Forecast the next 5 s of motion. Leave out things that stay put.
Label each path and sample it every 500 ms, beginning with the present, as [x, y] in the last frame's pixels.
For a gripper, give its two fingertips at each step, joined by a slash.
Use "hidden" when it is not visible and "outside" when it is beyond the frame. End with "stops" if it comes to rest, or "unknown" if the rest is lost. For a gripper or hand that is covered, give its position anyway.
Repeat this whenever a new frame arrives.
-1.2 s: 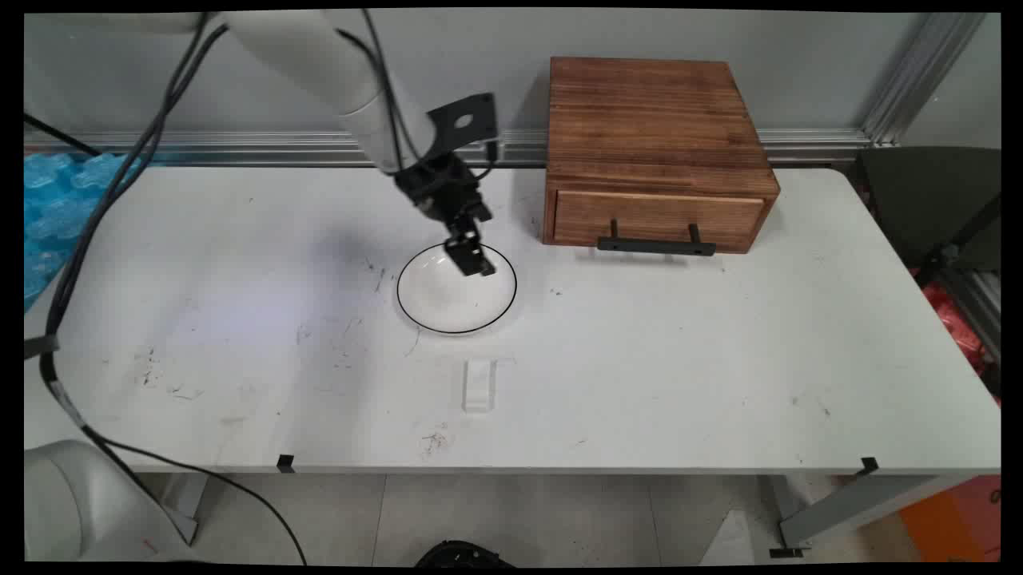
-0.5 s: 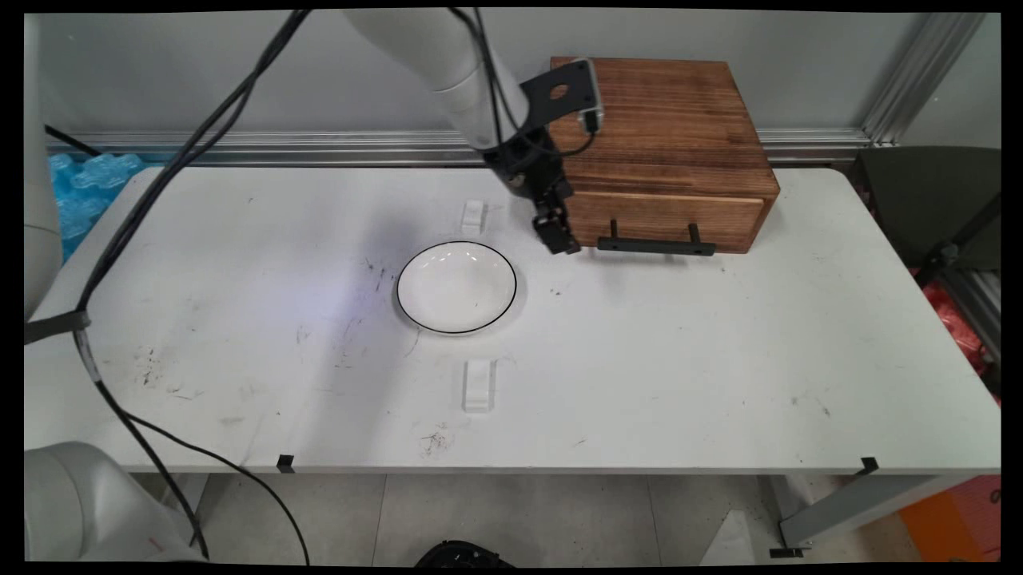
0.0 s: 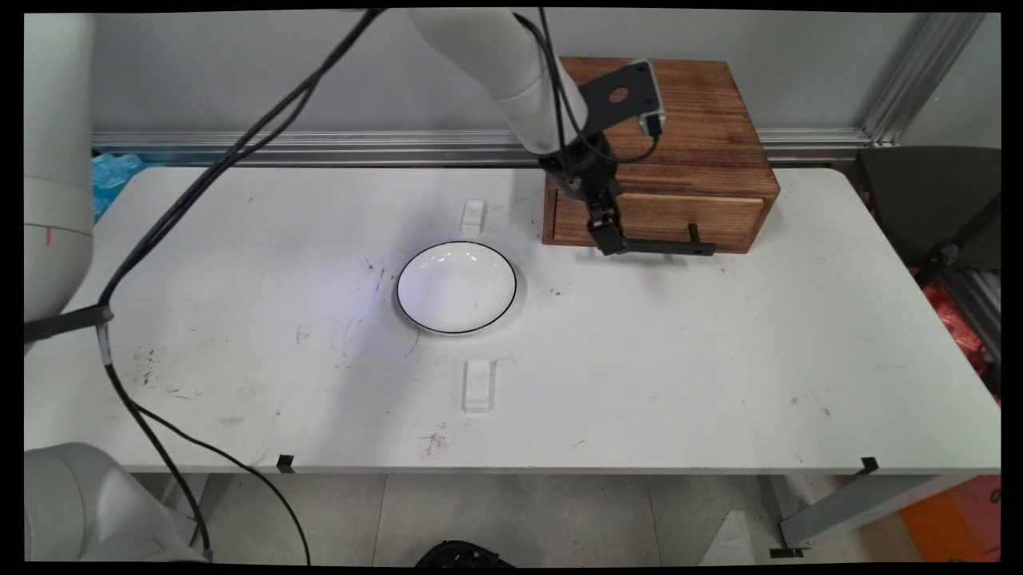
wooden drawer with black handle: [649, 172] [649, 172] [649, 172] [649, 172] [649, 172] [649, 175] [651, 180] [653, 189] [655, 200] [658, 212] [661, 226]
robot gripper: [619, 251]/[612, 193] [634, 265]/[627, 208] [644, 278]/[636, 220] [648, 284]/[640, 228] [647, 290]/[639, 235] [645, 298]/[638, 242] [647, 307]/[639, 251] [650, 320]/[642, 262] [651, 336]/[643, 276] [652, 354]/[644, 292] [650, 374]/[643, 310]

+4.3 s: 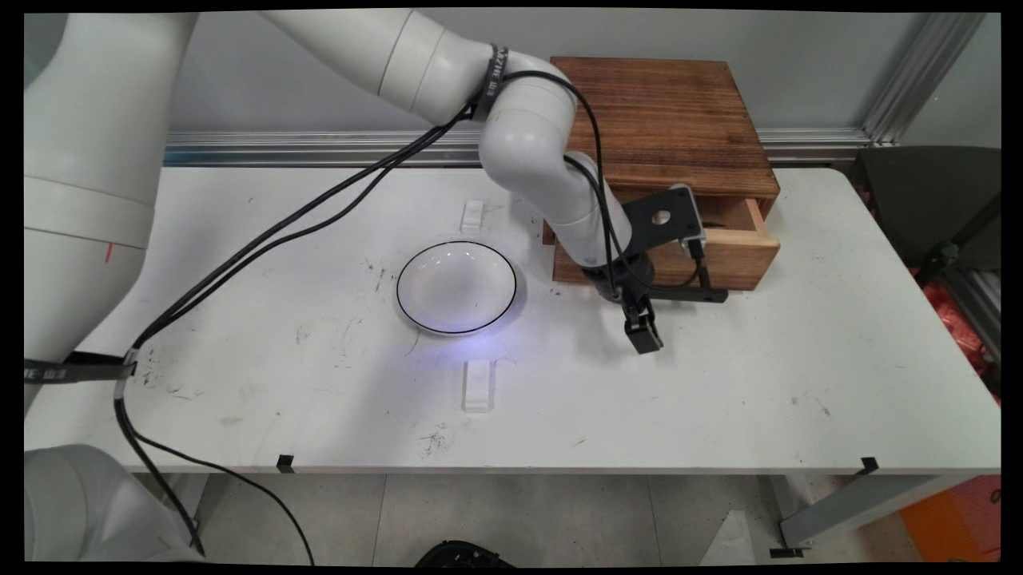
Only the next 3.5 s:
wooden drawer with black handle: [657, 208] [660, 221] [663, 235] [667, 248] [669, 259] [671, 268] [672, 278] [674, 287]
metal fork: hidden hidden hidden [636, 221] [639, 230] [640, 239] [642, 247] [643, 255]
table knife: hidden hidden hidden [664, 268] [666, 279] [667, 288] [669, 298] [671, 307]
white cutlery rest: hidden hidden hidden [676, 239] [679, 249] [682, 258] [683, 267] [685, 274]
robot gripper: [652, 347]/[644, 286] [651, 367]/[644, 304] [650, 388]/[643, 322] [649, 407]/[642, 340] [648, 424]/[641, 354] [648, 440]/[641, 367] [650, 455]/[642, 381] [652, 470]/[644, 394]

